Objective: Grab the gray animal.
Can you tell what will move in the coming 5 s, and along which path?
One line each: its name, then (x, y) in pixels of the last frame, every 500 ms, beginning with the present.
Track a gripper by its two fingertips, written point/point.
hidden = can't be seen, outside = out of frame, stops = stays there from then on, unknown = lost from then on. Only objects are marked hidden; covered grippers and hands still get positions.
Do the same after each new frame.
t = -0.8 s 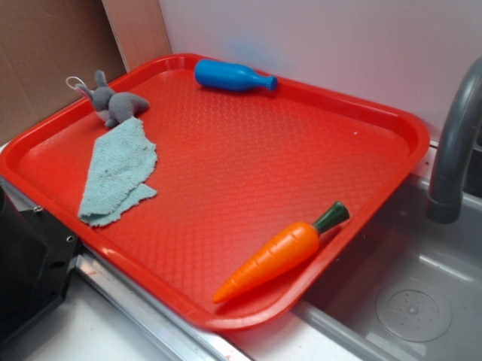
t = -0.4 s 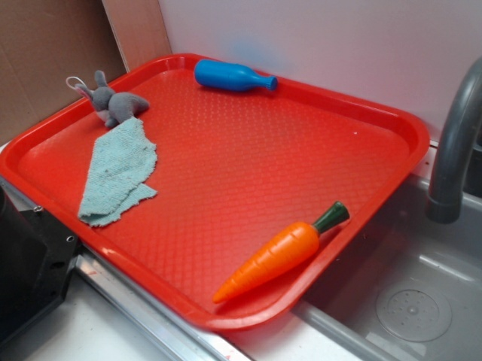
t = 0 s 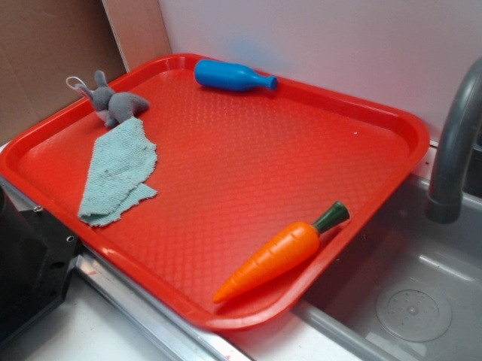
gray plush rabbit: (114, 102) (114, 102) (114, 102) (114, 102) (114, 102) (114, 102) (114, 102) (105, 99) (98, 98) (86, 86) (63, 50)
robot's right gripper: outside outside (52, 2)/(83, 15) (105, 2)/(129, 20) (106, 20)/(115, 41) (109, 42)/(110, 64) (117, 74)/(116, 95) (108, 97)/(107, 120) (91, 110)/(95, 127) (85, 106)/(91, 117) (60, 42)/(79, 45)

